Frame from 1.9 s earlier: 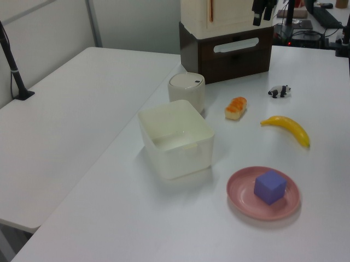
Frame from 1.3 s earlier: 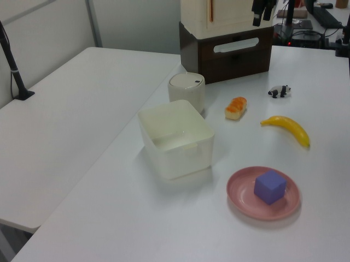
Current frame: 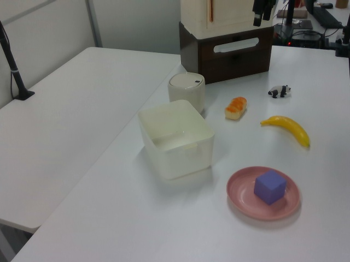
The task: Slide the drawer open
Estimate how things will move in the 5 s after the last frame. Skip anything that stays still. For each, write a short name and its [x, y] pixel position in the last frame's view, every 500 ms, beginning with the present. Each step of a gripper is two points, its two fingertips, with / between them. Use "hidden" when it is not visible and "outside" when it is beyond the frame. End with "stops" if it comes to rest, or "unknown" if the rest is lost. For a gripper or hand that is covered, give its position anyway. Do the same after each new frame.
gripper: [266, 19]/[257, 25] [266, 15]/[266, 23] [258, 29]/[257, 39] [251, 34]/[249, 46] [252, 39]/[250, 52] [257, 39]/[254, 52] [250, 43]/[248, 56] [244, 48]/[240, 61] [242, 49]/[241, 53] stops

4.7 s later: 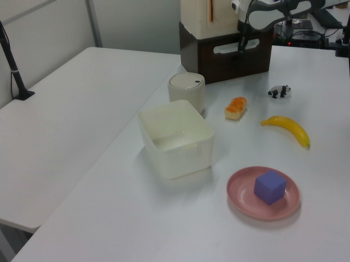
brown drawer with white handle: [234, 47] [234, 48] [234, 49] [234, 50] [234, 51] [235, 52] [235, 53] [235, 55] stops
gripper: [242, 49]/[241, 53] [242, 51]/[241, 55] [242, 52]/[240, 56] [242, 54]/[240, 57] [243, 55]/[242, 58] [243, 57]/[242, 60] [243, 59]/[242, 62] [243, 62]/[242, 64] [243, 64]/[243, 66] [241, 59]/[240, 69] [242, 55]/[240, 68]

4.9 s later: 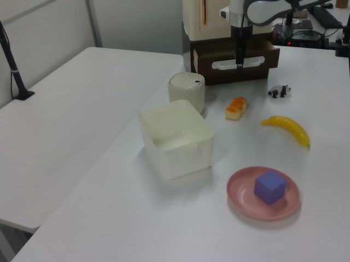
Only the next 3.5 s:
gripper: [242, 56]/[240, 69] [243, 47]/[240, 60] [254, 29]/[249, 39] [260, 21]/[250, 29] [260, 23]/[248, 30] stops

